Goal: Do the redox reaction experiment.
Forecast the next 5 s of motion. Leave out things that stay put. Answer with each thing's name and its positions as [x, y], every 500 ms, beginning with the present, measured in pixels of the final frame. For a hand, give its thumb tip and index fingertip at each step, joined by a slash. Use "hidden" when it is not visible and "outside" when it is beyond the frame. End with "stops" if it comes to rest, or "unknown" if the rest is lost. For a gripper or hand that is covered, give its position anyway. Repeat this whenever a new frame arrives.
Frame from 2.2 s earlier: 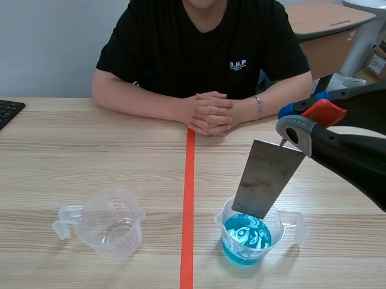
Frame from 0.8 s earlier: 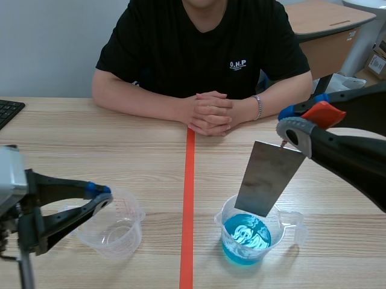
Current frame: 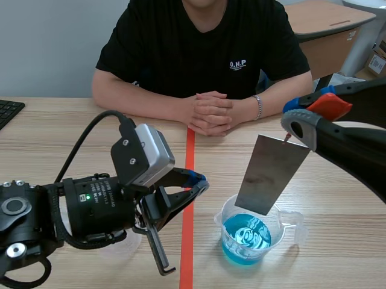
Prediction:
metal plate with red tab: [275, 164] [275, 164] [275, 164] [275, 164] [275, 164] [275, 164] [275, 164] [275, 164] [274, 163] [264, 138] [219, 121]
robot's left gripper: [199, 183] [206, 189] [209, 194] [209, 194] [183, 199] [106, 253] outside outside outside outside outside
robot's right gripper: [300, 117] [300, 117] [300, 117] [300, 117] [300, 117] [300, 117] [300, 117] [300, 117] [300, 114] [294, 83] [232, 57]

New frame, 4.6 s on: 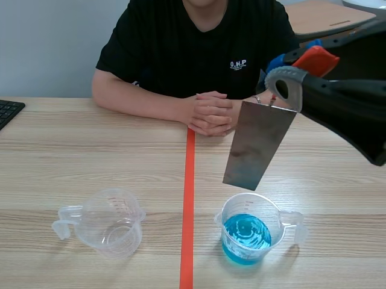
metal plate with red tab: [262, 134] [209, 118] [126, 110] [86, 154] [94, 170] [103, 188] [105, 195] [97, 230] [92, 243] stops
robot's right gripper: [286, 76] [215, 54] [104, 41] [51, 100] [52, 124] [75, 154] [75, 164] [62, 165] [10, 208] [82, 133] [242, 116]

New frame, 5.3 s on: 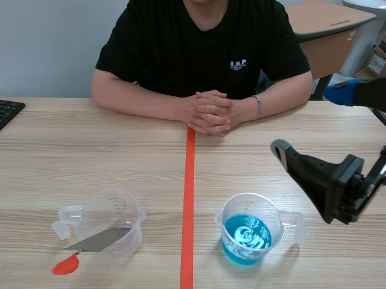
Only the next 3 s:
hand on the left: [216, 92]/[231, 104] [216, 92]/[231, 104] [216, 92]/[230, 105] [216, 92]/[230, 105] [216, 91]/[228, 104] [218, 90]/[219, 101] [220, 88]/[209, 98]
hand on the right: [198, 94]/[194, 102] [198, 94]/[194, 103] [198, 94]/[194, 103] [198, 94]/[194, 103] [197, 93]/[193, 102] [195, 90]/[188, 99] [192, 87]/[183, 96]
robot's left gripper: outside outside outside [26, 177] [53, 131] [79, 144] [80, 150]
robot's right gripper: [311, 119] [325, 121] stops

